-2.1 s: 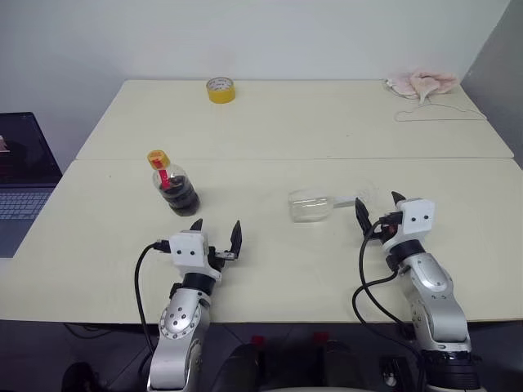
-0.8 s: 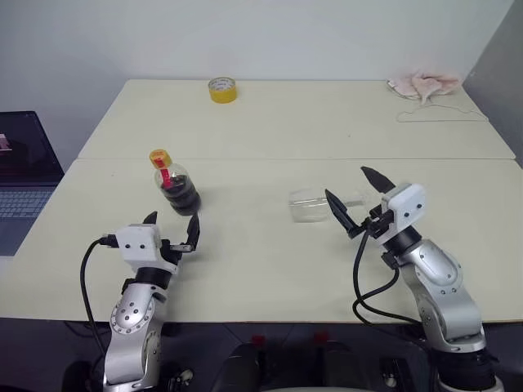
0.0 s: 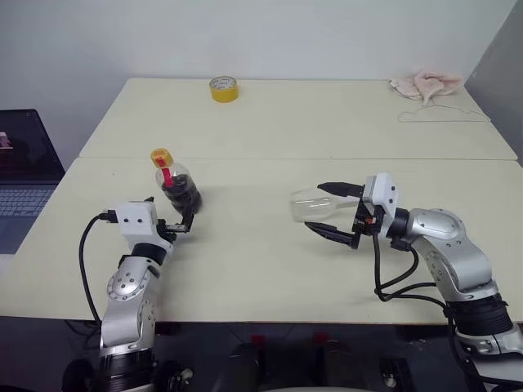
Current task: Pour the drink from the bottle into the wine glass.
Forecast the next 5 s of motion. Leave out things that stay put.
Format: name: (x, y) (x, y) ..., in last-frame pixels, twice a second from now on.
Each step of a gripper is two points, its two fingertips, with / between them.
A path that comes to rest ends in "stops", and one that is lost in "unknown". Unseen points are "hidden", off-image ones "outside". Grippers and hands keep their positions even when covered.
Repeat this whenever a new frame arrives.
bottle of dark drink: (177, 187) (178, 187) (180, 188) (190, 187) (238, 183) (269, 182) (271, 183) (273, 184) (273, 183) (284, 188) (296, 198)
yellow bottle cap: (160, 158) (162, 159) (165, 159) (178, 159) (233, 157) (269, 156) (273, 157) (276, 157) (277, 155) (292, 162) (303, 174)
clear wine glass: (325, 203) (325, 203) (325, 203) (325, 203) (323, 202) (321, 202) (321, 202) (321, 202) (321, 202) (330, 202) (338, 205)
left gripper: (153, 196)/(193, 199) (159, 189)/(196, 190) (164, 181)/(198, 182) (177, 176)/(208, 178) (225, 176)/(253, 180) (256, 176)/(282, 182) (259, 177)/(285, 183) (261, 178)/(287, 185) (261, 178)/(287, 185) (273, 180)/(298, 190) (284, 189)/(307, 202)
right gripper: (304, 222)/(317, 186) (304, 220)/(317, 183) (303, 217)/(317, 180) (298, 207)/(313, 172) (278, 183)/(299, 153) (262, 166)/(287, 140) (255, 161)/(282, 138) (253, 158)/(278, 138) (257, 154)/(268, 145) (273, 168)/(278, 153) (288, 192)/(285, 169)

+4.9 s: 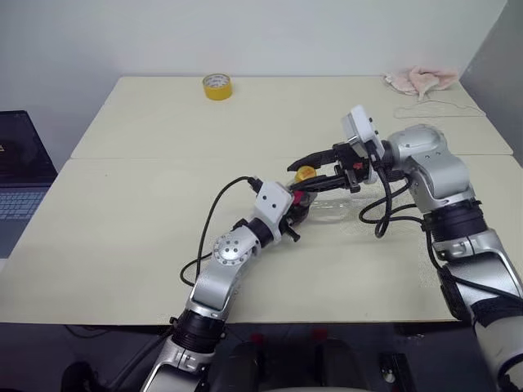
bottle of dark drink: (297, 198) (290, 195) (287, 191) (284, 187) (281, 185) (278, 182) (278, 180) (281, 181) (284, 183) (284, 184) (279, 180)
yellow bottle cap: (306, 175) (294, 172) (290, 167) (288, 163) (284, 159) (282, 155) (282, 152) (286, 154) (290, 155) (291, 156) (283, 155)
left gripper: (285, 189)/(309, 203) (277, 187)/(302, 198) (274, 183)/(299, 194) (272, 180)/(296, 191) (270, 178)/(294, 188) (267, 176)/(291, 184) (267, 175)/(291, 183) (269, 176)/(294, 185) (272, 177)/(296, 186) (272, 178)/(297, 187) (266, 176)/(290, 185)
right gripper: (288, 189)/(287, 170) (285, 205)/(279, 167) (286, 174)/(292, 140) (287, 133)/(310, 109) (274, 140)/(301, 121) (262, 146)/(292, 131) (259, 148)/(290, 134) (265, 151)/(295, 137) (271, 154)/(300, 140) (278, 159)/(305, 148) (293, 157)/(318, 148)

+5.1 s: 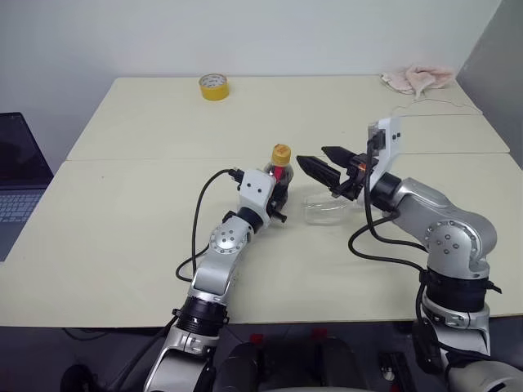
bottle of dark drink: (278, 180) (277, 180) (277, 179) (278, 180) (281, 181) (283, 181) (280, 181) (274, 180) (233, 177) (190, 179) (193, 178)
yellow bottle cap: (281, 154) (280, 154) (281, 152) (283, 152) (286, 153) (289, 154) (305, 172) (321, 190) hidden hidden hidden
left gripper: (265, 176)/(288, 185) (265, 176)/(288, 185) (265, 176)/(288, 185) (266, 176)/(290, 185) (268, 176)/(292, 185) (270, 176)/(294, 185) (268, 177)/(292, 186) (261, 176)/(286, 184) (220, 171)/(246, 174) (176, 174)/(205, 172) (176, 183)/(210, 183)
right gripper: (296, 156)/(321, 148) (270, 159)/(297, 143) (258, 149)/(287, 136) (260, 147)/(288, 135) (266, 151)/(294, 138) (273, 154)/(301, 140) (285, 151)/(304, 141) (299, 147)/(306, 142) (311, 142)/(312, 140) (317, 143)/(318, 140) (317, 145)/(319, 142)

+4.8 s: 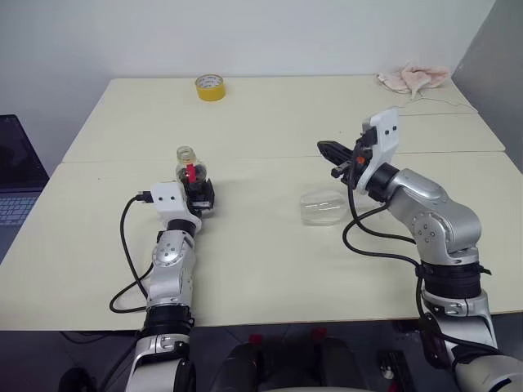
clear wine glass: (338, 207) (338, 207) (338, 207) (342, 208) (342, 208) (342, 208) (327, 196) (291, 134) (291, 157) (297, 179) (301, 182)
left gripper: (177, 179)/(210, 179) (175, 190)/(211, 190) (191, 213)/(223, 215) (234, 216)/(264, 230) (256, 216)/(285, 236) (256, 220)/(285, 239) (253, 220)/(283, 239) (253, 218)/(282, 237) (251, 216)/(280, 235) stops
right gripper: (317, 145)/(319, 142) (317, 145)/(319, 142) (329, 148)/(330, 146) (356, 195)/(362, 181) (355, 214)/(361, 184) (362, 213)/(363, 203) (343, 203)/(344, 198) (288, 166)/(293, 162) (288, 183)/(294, 179) (291, 199)/(297, 196) (290, 213)/(302, 204)

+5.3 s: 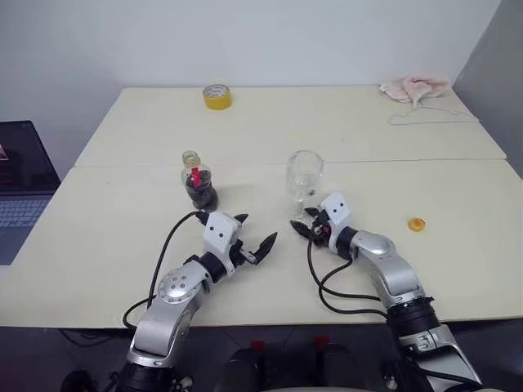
bottle of dark drink: (199, 183) (200, 182) (204, 180) (208, 179) (208, 179) (208, 179) (210, 179) (216, 174) (230, 157) (255, 136) (269, 132)
yellow bottle cap: (417, 224) (419, 224) (423, 226) (426, 229) stops
clear wine glass: (303, 185) (304, 185) (308, 185) (312, 185) stops
left gripper: (248, 214)/(278, 232) (230, 201)/(261, 215) (205, 198)/(239, 209) (184, 197)/(219, 204) (182, 187)/(219, 191) (189, 179)/(225, 186) (195, 176)/(228, 183) (202, 171)/(231, 177) (217, 156)/(244, 162) (242, 137)/(267, 145) (255, 129)/(278, 143)
right gripper: (289, 220)/(304, 208) (316, 225)/(338, 205) (348, 205)/(366, 174) (370, 186)/(384, 145) (363, 193)/(377, 153) (364, 203)/(376, 163) (368, 221)/(378, 177) (371, 217)/(383, 173) (376, 218)/(390, 175) (383, 219)/(399, 178) (382, 220)/(400, 180)

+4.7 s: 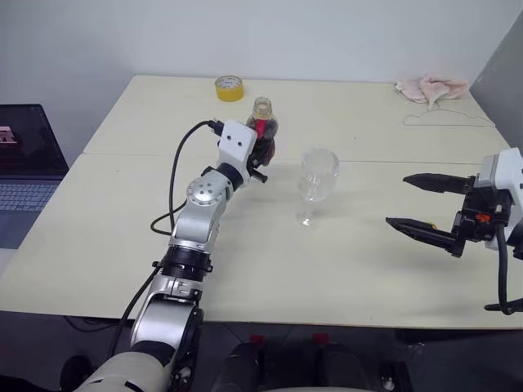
bottle of dark drink: (261, 133) (274, 131) (286, 128) (290, 124) (286, 123) (281, 123) (280, 123) (281, 123) (280, 126) (282, 123) (285, 118)
left gripper: (248, 134)/(274, 143) (260, 126)/(281, 143) (270, 119)/(287, 140) (279, 111)/(289, 136) (277, 108)/(284, 135) (272, 106)/(277, 134) (269, 104)/(274, 133) (270, 103)/(273, 132) (269, 104)/(272, 133) (273, 100)/(272, 129) (278, 96)/(274, 124)

